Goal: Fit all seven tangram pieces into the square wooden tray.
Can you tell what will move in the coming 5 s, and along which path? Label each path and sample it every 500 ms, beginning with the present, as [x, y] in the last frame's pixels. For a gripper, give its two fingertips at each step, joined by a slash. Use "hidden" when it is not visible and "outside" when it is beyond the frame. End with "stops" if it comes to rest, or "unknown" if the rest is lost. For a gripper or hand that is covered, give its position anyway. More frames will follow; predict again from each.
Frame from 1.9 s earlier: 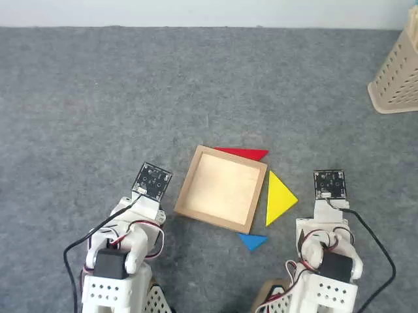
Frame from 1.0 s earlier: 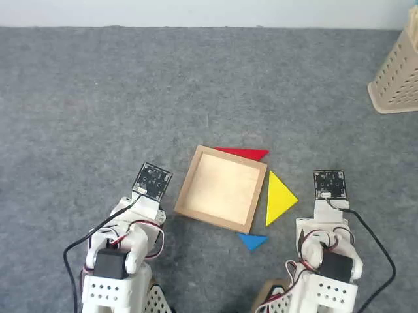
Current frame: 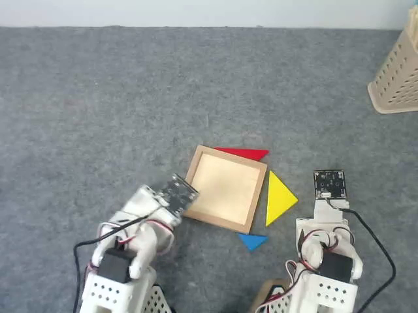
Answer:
square wooden tray: [221, 189] [221, 189] [221, 189] [202, 183] [170, 173] [164, 172] [158, 172] stops
large red triangle: [241, 158] [241, 158] [241, 158] [241, 158] [241, 158] [241, 158] [241, 158] [241, 158] [236, 164] [231, 170] [228, 174]
orange parallelogram: hidden hidden hidden hidden [210, 177] [210, 177] [210, 177] [210, 177] [209, 178] [207, 182] [202, 187]
small tan triangle: hidden hidden hidden hidden [225, 183] [225, 183] [225, 183] [225, 183] [223, 184] [219, 188] [214, 193]
left gripper: [154, 204]/[167, 217] [166, 190]/[182, 201] [178, 175]/[197, 186] [165, 168]/[180, 174] [136, 164]/[144, 166] [166, 159]/[175, 163] [197, 155]/[206, 160] [222, 154]/[234, 165] [230, 158]/[243, 174] [232, 156]/[243, 172] [234, 150]/[245, 163]

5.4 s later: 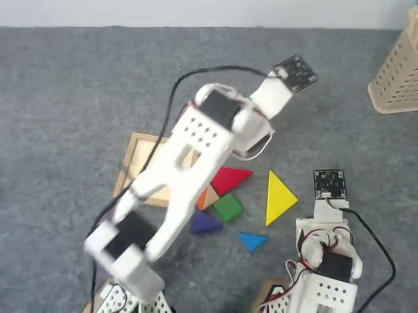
square wooden tray: [156, 171] [156, 171] [155, 171] [153, 171] [153, 171] [153, 171] [153, 171] [153, 171] [156, 172] [168, 175] [180, 179]
large red triangle: [225, 178] [225, 178] [225, 173] [225, 166] [224, 164] [224, 164] [224, 164] [224, 164] [226, 164] [238, 166] [250, 168]
orange parallelogram: [199, 192] [199, 192] [197, 189] [195, 187] [195, 187] [195, 187] [195, 187] [195, 187] [197, 188] [211, 192] [224, 197]
small tan triangle: [210, 197] [210, 197] [209, 192] [208, 185] [209, 183] [210, 183] [210, 183] [210, 183] [212, 183] [222, 183] [233, 183]
green square: [229, 207] [229, 207] [230, 210] [231, 212] [231, 212] [231, 212] [231, 212] [231, 212] [232, 212] [238, 213] [243, 213]
purple triangle: [202, 221] [202, 221] [202, 221] [202, 221] [202, 221] [202, 221] [202, 221] [202, 221] [203, 222] [212, 226] [220, 230]
left gripper: [236, 145]/[247, 156] [216, 175]/[226, 187] [213, 182]/[221, 193] [214, 177]/[221, 186] [218, 169]/[224, 177] [177, 169]/[185, 172] [166, 183]/[175, 186] [129, 173]/[137, 173] [94, 161]/[103, 158] [107, 168]/[115, 167] [120, 176]/[128, 176]

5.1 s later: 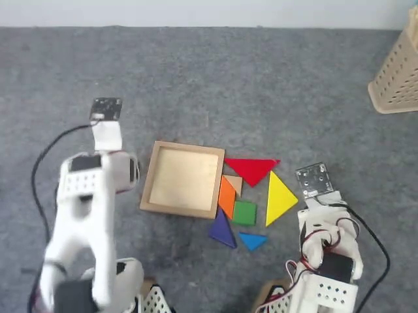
square wooden tray: [183, 179] [183, 179] [183, 179] [183, 179] [184, 179] [198, 160] [210, 159] stops
orange parallelogram: [227, 198] [227, 198] [227, 198] [227, 198] [229, 198] [237, 199] stops
small tan triangle: [235, 183] [235, 183] [235, 183] hidden hidden hidden [252, 183] stops
green square: [244, 213] [244, 213] [244, 213] [244, 213] [246, 214] [255, 213] stops
left gripper: [123, 177]/[131, 177] [113, 197]/[120, 197] [118, 205]/[124, 205] stops
right gripper: [312, 220]/[318, 219] [298, 211]/[304, 209] [242, 189]/[250, 185] [212, 184]/[226, 175] [216, 171]/[225, 168] [230, 149]/[238, 147] [295, 143]/[311, 142] [278, 175]/[297, 171] [273, 191]/[294, 187] stops

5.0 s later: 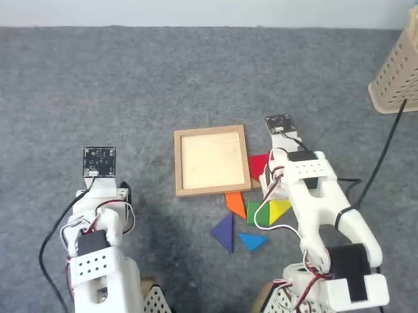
large yellow triangle: [280, 198] [278, 198] [281, 195] [287, 191] [288, 189] [287, 186] [286, 186] [286, 186] [286, 187] [283, 183] [278, 172]
right gripper: [270, 192]/[293, 187] [268, 202]/[289, 195] [271, 202]/[291, 195] [278, 191]/[297, 186] [279, 189]/[296, 185] [282, 189]/[292, 188] [283, 189]/[290, 188] [283, 188]/[290, 186] [283, 187]/[290, 186] [280, 184]/[287, 182] [275, 173]/[282, 171]

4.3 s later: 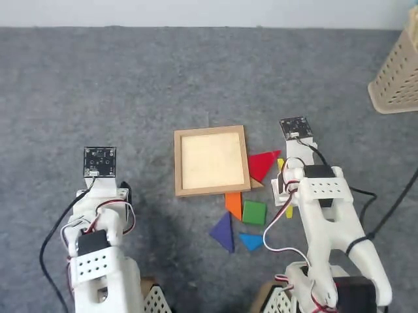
large yellow triangle: [285, 188] [280, 176] [266, 167] [240, 162] [214, 157] [197, 155] [189, 155] [189, 155] [189, 155] [199, 153] [220, 149]
right gripper: [282, 188]/[289, 187] [277, 177]/[284, 175] [263, 170]/[271, 167] [235, 166]/[245, 164] [208, 163]/[219, 161] [210, 149]/[226, 144] [230, 131]/[245, 125] [221, 136]/[233, 130] [205, 152]/[216, 147] [205, 158]/[213, 153] [218, 153]/[226, 149]

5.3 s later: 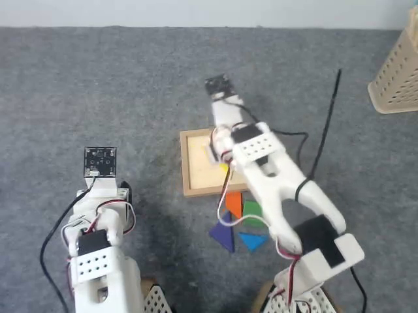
square wooden tray: [217, 161] [221, 158] [223, 154] [217, 152] [211, 151] [206, 151] [206, 151] [207, 151] [209, 150] [211, 149] [212, 148]
large red triangle: [257, 164] [258, 164] [259, 165] [259, 165] [259, 165] [259, 165] [259, 166] [263, 167] [271, 168] [279, 169] [289, 171]
large yellow triangle: [228, 149] [234, 148] [238, 146] [232, 146] [225, 146] [222, 147] [222, 147] [222, 147] [223, 145] stops
right gripper: [218, 154]/[226, 151] [232, 161]/[240, 158] [243, 157]/[251, 154] [239, 157]/[247, 153] [234, 158]/[241, 154] [238, 158]/[246, 154] [256, 164]/[267, 157] [261, 181]/[276, 168] [268, 182]/[282, 171] [274, 184]/[289, 174] [283, 187]/[298, 179]

